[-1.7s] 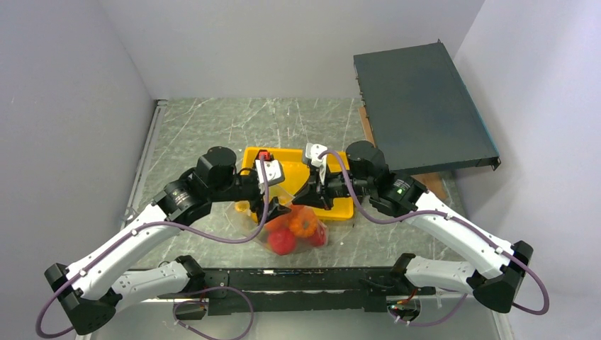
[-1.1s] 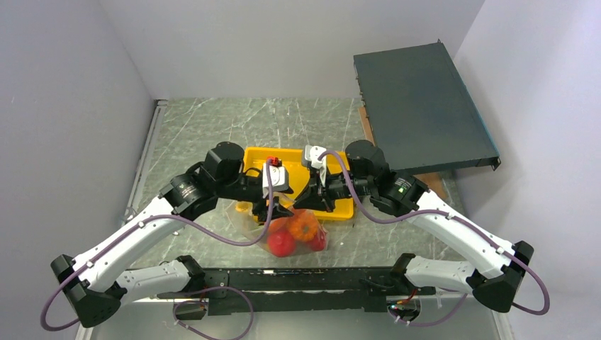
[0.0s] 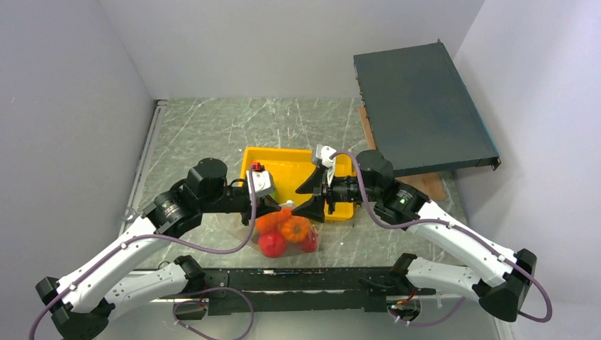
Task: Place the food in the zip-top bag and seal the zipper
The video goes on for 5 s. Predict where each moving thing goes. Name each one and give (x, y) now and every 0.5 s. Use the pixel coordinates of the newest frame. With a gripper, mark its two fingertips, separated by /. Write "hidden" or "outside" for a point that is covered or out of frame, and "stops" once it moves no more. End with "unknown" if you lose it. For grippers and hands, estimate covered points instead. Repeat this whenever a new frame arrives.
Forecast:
clear zip-top bag of toy food: (284, 232) (282, 234) (281, 236) (280, 237) (280, 238) (280, 238) (280, 238) (280, 238) (281, 237) (278, 233) (262, 237)
robot's left gripper: (281, 208)/(281, 208) (277, 210)/(277, 210) (276, 209)/(277, 213) (282, 197)/(285, 213) (288, 204)/(288, 208) (285, 203)/(287, 210) (285, 205)/(285, 207) (287, 207)/(288, 210) (287, 209)/(287, 209) (277, 209)/(277, 209) (250, 222)/(250, 222)
robot's right gripper: (292, 211)/(295, 192) (286, 215)/(286, 205) (282, 210)/(282, 209) (282, 211)/(282, 211) (282, 212)/(282, 212) (282, 211)/(282, 211) (282, 212)/(282, 212) (284, 213)/(284, 213) (286, 210)/(286, 210) (298, 198)/(298, 198) (309, 189)/(309, 189)

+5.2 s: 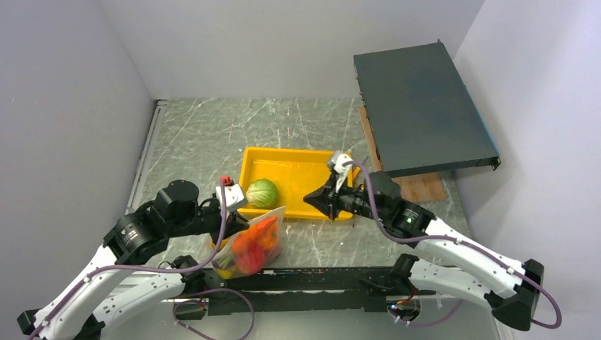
clear zip-top bag of toy food: (250, 245) (261, 244) (262, 244) (264, 242) (268, 236) (275, 232) (283, 227) (288, 225) (290, 230) (289, 232) (269, 228)
robot's left gripper: (249, 224)/(249, 225) (256, 223)/(256, 224) (257, 223)/(257, 223) (256, 223)/(257, 224) (254, 218)/(254, 218) (246, 215)/(246, 216) (240, 216)/(241, 217) (240, 195)/(256, 217) (269, 187)/(282, 210) (283, 202)/(285, 207) (259, 208)/(259, 208)
robot's right gripper: (304, 198)/(304, 197) (274, 219)/(272, 194) (267, 226)/(264, 216) (261, 219)/(261, 218) (274, 208)/(274, 207) (296, 193)/(296, 193) (303, 192)/(303, 192) (299, 197)/(299, 197) (297, 201)/(297, 201) (296, 203)/(296, 203) (295, 202)/(304, 186)

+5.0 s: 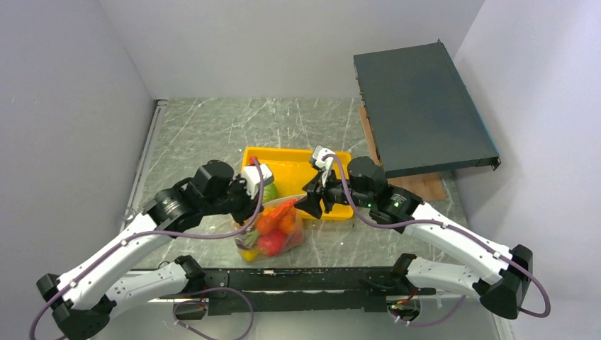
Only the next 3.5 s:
clear zip-top bag of toy food: (270, 229) (225, 211) (190, 175) (190, 168) (189, 165) (186, 172) stops
robot's left gripper: (263, 208)/(263, 208) (210, 187)/(210, 187) (178, 151)/(178, 151) (180, 128)/(180, 128) (164, 162)/(169, 159) (132, 142)/(156, 129) (174, 99)/(206, 102) (177, 103)/(209, 121)
robot's right gripper: (295, 203)/(302, 189) (297, 194)/(309, 177) (297, 195)/(310, 177) (297, 195)/(311, 178) (295, 196)/(308, 179) (306, 161)/(333, 144) (374, 128)/(409, 120) (416, 128)/(452, 126)

